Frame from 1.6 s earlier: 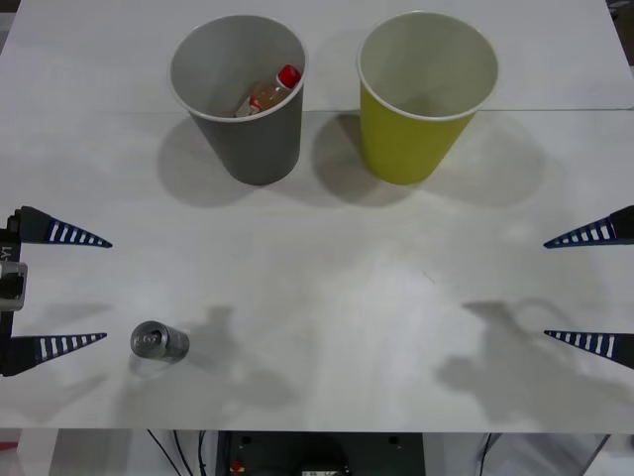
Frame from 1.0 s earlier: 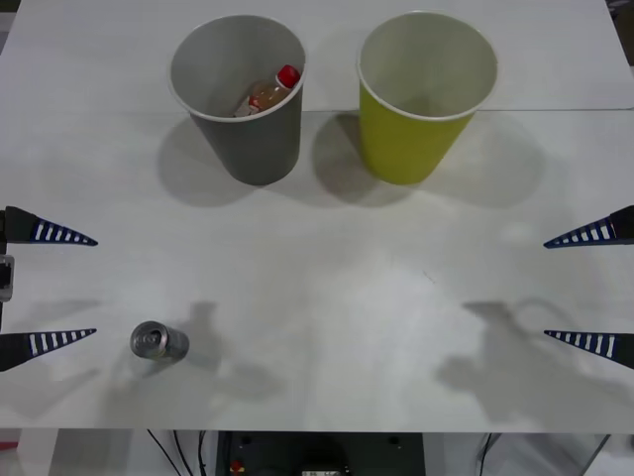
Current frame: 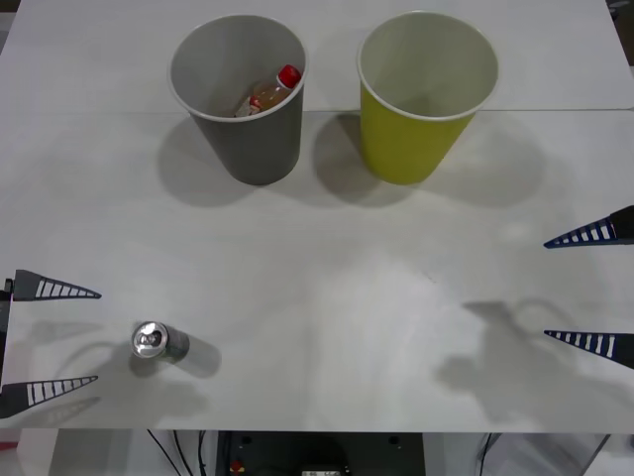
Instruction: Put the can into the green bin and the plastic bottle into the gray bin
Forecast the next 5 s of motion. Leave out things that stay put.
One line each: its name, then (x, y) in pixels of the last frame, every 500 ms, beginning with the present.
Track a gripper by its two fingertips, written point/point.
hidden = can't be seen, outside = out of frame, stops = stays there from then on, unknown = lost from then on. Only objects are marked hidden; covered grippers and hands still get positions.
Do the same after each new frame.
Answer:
soda can: (160, 341) (160, 341) (160, 341) (160, 341) (160, 341) (160, 342) (158, 334) (153, 315) (137, 285) (134, 238) (171, 189)
robot's left gripper: (93, 377)/(97, 302) (113, 387)/(112, 314) (138, 381)/(132, 313) (164, 377)/(154, 312) (185, 368)/(173, 305) (188, 350)/(182, 318) (184, 335)/(183, 331) (179, 315)/(178, 310) (156, 288)/(155, 283) (145, 241)/(143, 237) (169, 207)/(167, 203)

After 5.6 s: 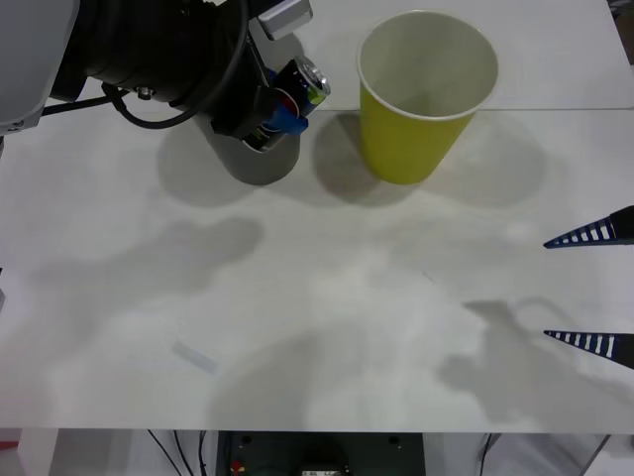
soda can: (285, 104) (371, 51) (411, 45) (431, 40) (445, 46) (427, 116) stops
robot's left gripper: (297, 111)/(295, 106) (386, 53)/(383, 48) (420, 43)/(416, 39) (441, 26)/(438, 22) (457, 31)/(453, 28) (472, 44)/(430, 9) (417, 18)/outside (303, 41)/outside (168, 107)/(152, 50) (103, 183)/(95, 119) (75, 249)/(79, 180)

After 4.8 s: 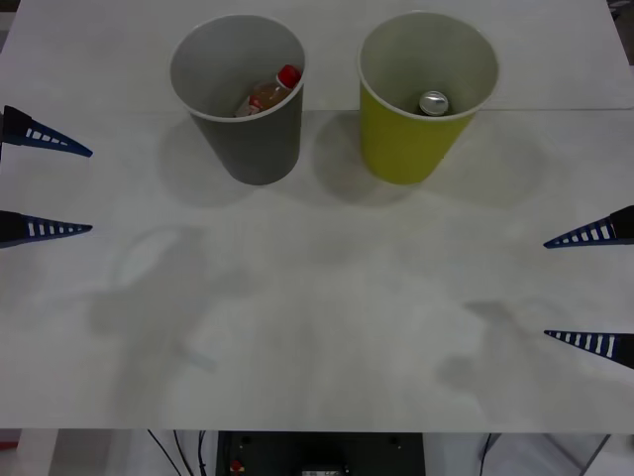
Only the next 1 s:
robot's left gripper: (85, 228)/(85, 160) (61, 272)/(72, 202) (42, 317)/(58, 244)

